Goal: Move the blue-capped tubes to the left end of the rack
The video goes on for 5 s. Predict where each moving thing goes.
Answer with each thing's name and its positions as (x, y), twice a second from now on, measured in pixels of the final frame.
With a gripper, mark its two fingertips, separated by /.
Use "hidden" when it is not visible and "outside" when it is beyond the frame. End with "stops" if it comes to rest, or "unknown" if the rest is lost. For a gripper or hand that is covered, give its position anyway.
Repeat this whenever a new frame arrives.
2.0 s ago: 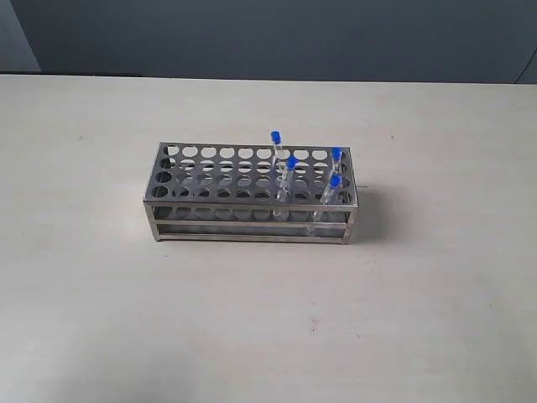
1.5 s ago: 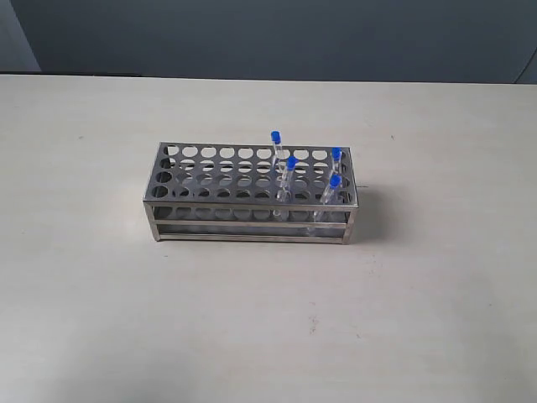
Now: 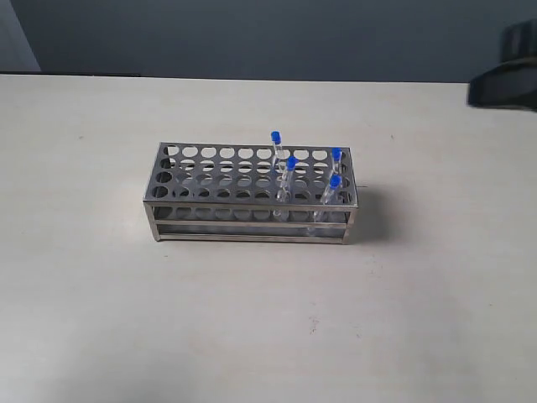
blue-capped test tube: (324, 204) (324, 204) (324, 204) (323, 203) (329, 184) (340, 153) (306, 96) (215, 108) (174, 125) (172, 131) (176, 133)
robot's right gripper: (467, 86)/(467, 86) (310, 160)/(335, 148) (307, 180)/(336, 169) (318, 193)/(328, 189) (325, 177)/(335, 173) (343, 146)/(353, 140) (295, 83)/(305, 77) (199, 100)/(206, 92) (163, 122)/(170, 115) (176, 123)/(183, 115) (183, 121)/(187, 112)

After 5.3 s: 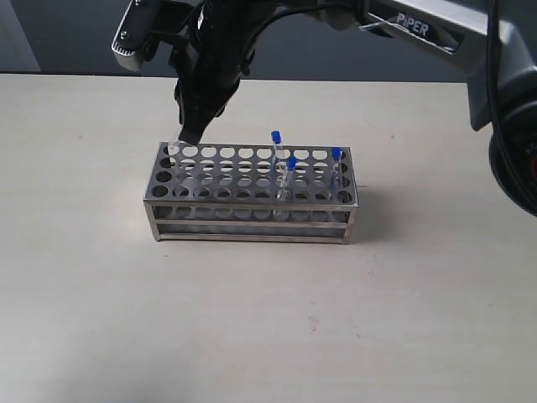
blue-capped test tube: (179, 135) (179, 140) (175, 146) (173, 150) (172, 152) (171, 154) stops
robot's right gripper: (184, 127)/(187, 117) (182, 129)/(185, 120) (173, 143)/(175, 133) (164, 144)/(167, 134) (157, 145)/(160, 135) (148, 140)/(152, 131) (150, 143)/(155, 135) (148, 149)/(159, 136) (139, 135)/(158, 114) (202, 125)/(221, 107) (269, 144)/(289, 129)

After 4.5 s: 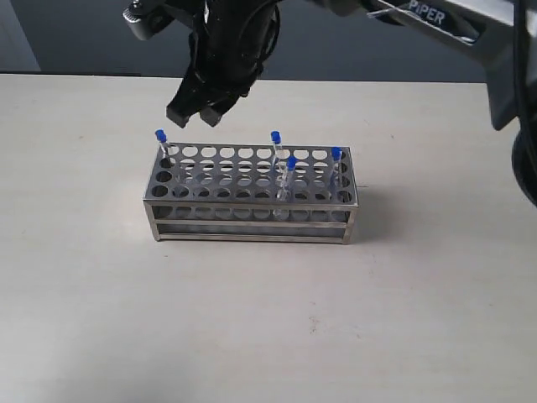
blue-capped test tube: (284, 186) (284, 186) (284, 186) (284, 186) (284, 186) (284, 186) (284, 186) (302, 150) (283, 116) (210, 112) (171, 137)
robot's right gripper: (202, 125)/(221, 107) (269, 144)/(289, 129) (260, 145)/(282, 133) (268, 150)/(291, 139) (274, 173)/(296, 161) (272, 176)/(294, 163) (276, 177)/(285, 172) (282, 153)/(291, 147) (293, 111)/(304, 104) (203, 90)/(212, 84) (164, 125)/(171, 116)

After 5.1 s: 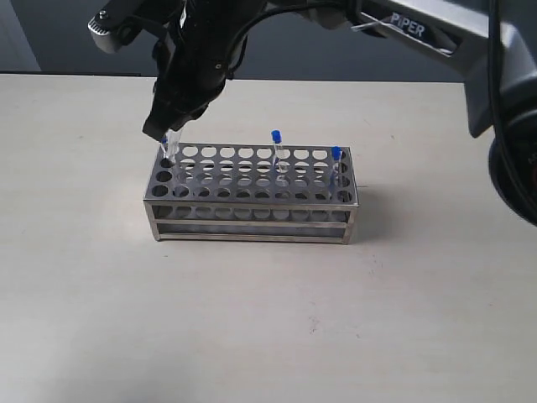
blue-capped test tube: (174, 139) (171, 148) (169, 152) (167, 154) (165, 155) (163, 155) (161, 156) (163, 163) (164, 169) stops
robot's right gripper: (164, 127)/(171, 119) (164, 143)/(170, 135) (157, 154)/(164, 146) (147, 161)/(153, 152) (148, 161)/(154, 151) (145, 158)/(151, 148) (139, 151)/(145, 142) (141, 168)/(147, 159) (128, 182)/(150, 158) (125, 153)/(142, 137) (169, 120)/(185, 102)

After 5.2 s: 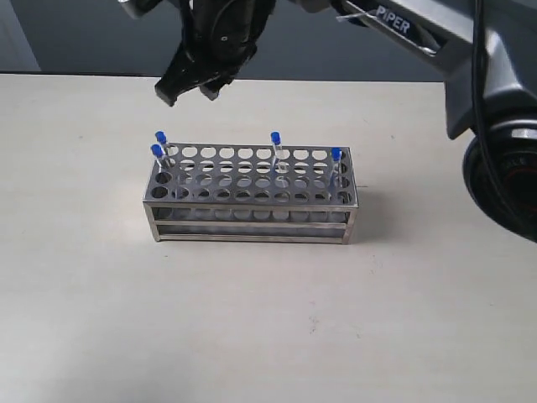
blue-capped test tube: (279, 160) (279, 160) (279, 160) (279, 160) (280, 153) (265, 146) (226, 151) (186, 156) (164, 166) (167, 183) (170, 187)
robot's right gripper: (205, 101)/(222, 85) (268, 137)/(285, 126) (261, 134)/(279, 123) (261, 154)/(278, 144) (273, 150)/(282, 144) (271, 101)/(281, 95) (191, 100)/(201, 94) (138, 120)/(147, 112) (144, 149)/(153, 142) (149, 175)/(158, 167) (144, 170)/(173, 148)

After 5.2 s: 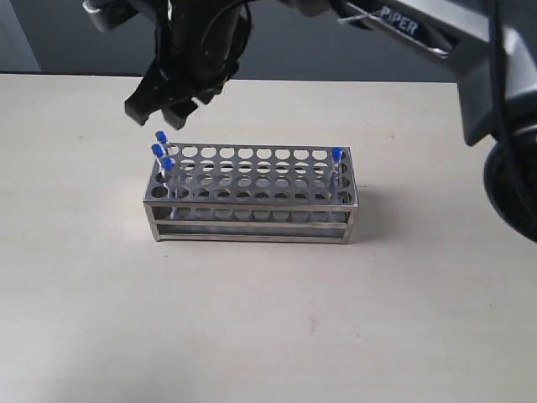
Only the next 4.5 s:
blue-capped test tube: (335, 175) (335, 175) (335, 175) (337, 175) (339, 162) (329, 131) (281, 123) (198, 145) (166, 154) (165, 168)
robot's right gripper: (169, 126)/(198, 102) (290, 118)/(319, 99) (296, 146)/(325, 131) (323, 167)/(342, 155) (328, 155)/(338, 149) (333, 97)/(345, 91) (268, 92)/(279, 86) (178, 143)/(188, 135) (150, 131)/(160, 123) (151, 147)/(161, 140)

